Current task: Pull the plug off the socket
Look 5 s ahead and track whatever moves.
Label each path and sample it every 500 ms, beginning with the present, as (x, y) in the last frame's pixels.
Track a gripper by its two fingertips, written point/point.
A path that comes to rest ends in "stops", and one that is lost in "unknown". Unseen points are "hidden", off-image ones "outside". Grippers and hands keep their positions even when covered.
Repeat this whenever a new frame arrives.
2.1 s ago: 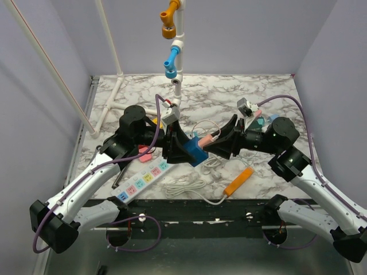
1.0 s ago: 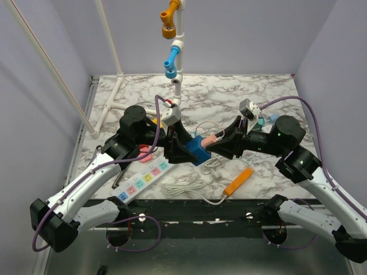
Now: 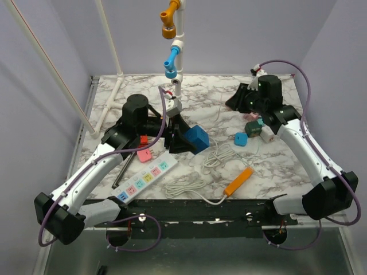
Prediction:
blue cube socket: (196, 139) (218, 123) (220, 127) (217, 127) (215, 128) (214, 128) hidden (214, 128) stops
small salmon-pink plug: (231, 107) hidden hidden (240, 123) stops
robot's left gripper: (197, 136)/(198, 148) (218, 116)/(223, 125) (215, 121)/(221, 130) (211, 122)/(216, 131) (209, 122)/(218, 136) (201, 113)/(209, 133) (149, 128)/(161, 151) (154, 146)/(168, 162) (152, 137)/(168, 153) (152, 137)/(168, 152) (153, 141)/(170, 154)
robot's right gripper: (228, 103)/(233, 103) (257, 99)/(263, 102) (249, 115)/(254, 118) (241, 118)/(247, 122) (233, 119)/(245, 127) (236, 103)/(253, 113) (195, 133)/(216, 135) (183, 137)/(201, 139) (178, 146)/(193, 146) (177, 145)/(180, 145) (183, 147)/(186, 146)

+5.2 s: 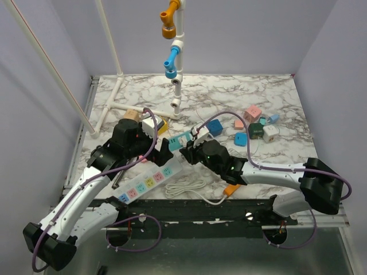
teal power strip: (180, 141) (181, 140) (181, 139) (180, 137) (178, 135) (177, 133) (178, 132) (178, 132) (190, 119) (188, 119) (185, 120)
white power strip with colored sockets: (147, 182) (148, 182) (147, 182) (144, 181) (141, 180) (139, 179) (140, 179) (141, 179) (163, 174) (174, 164) (195, 158)
robot's left gripper: (157, 143)/(173, 154) (163, 136)/(173, 146) (170, 144)/(173, 153) (173, 142)/(174, 147) (171, 141)/(173, 145) (169, 138)/(172, 142) (170, 138)/(173, 143) (170, 137)/(173, 142) (180, 124)/(184, 129) (178, 123)/(182, 128) (174, 127)/(178, 131)
robot's right gripper: (181, 149)/(183, 147) (181, 149)/(183, 147) (179, 149)/(181, 147) (177, 150)/(180, 147) (172, 146)/(183, 137) (171, 143)/(179, 138) (168, 148)/(178, 143) (170, 143)/(175, 141) (185, 131)/(190, 129) (199, 123)/(204, 122) (226, 125)/(230, 125)

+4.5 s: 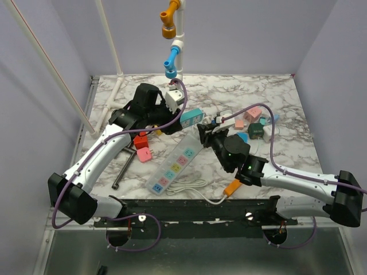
teal power strip: (188, 119) (185, 120) (189, 124) (190, 125) (170, 140) stops
white power strip with colored sockets: (174, 164) (195, 158) (218, 148) (228, 145) (216, 151) (214, 156) stops
robot's left gripper: (178, 123)/(182, 127) (174, 127)/(178, 131) (180, 127)/(184, 132) (182, 127)/(189, 136) (177, 129)/(189, 144) (155, 117)/(171, 133) (121, 127)/(142, 134) (119, 133)/(139, 137) (120, 132)/(140, 136) (114, 123)/(135, 125) (115, 124)/(135, 125)
robot's right gripper: (199, 123)/(204, 122) (226, 125)/(231, 125) (260, 119)/(265, 121) (271, 122)/(275, 125) (257, 128)/(264, 132) (246, 112)/(265, 120) (253, 115)/(270, 125) (255, 126)/(273, 136) (257, 126)/(275, 134) (258, 125)/(276, 133) (247, 130)/(266, 132)

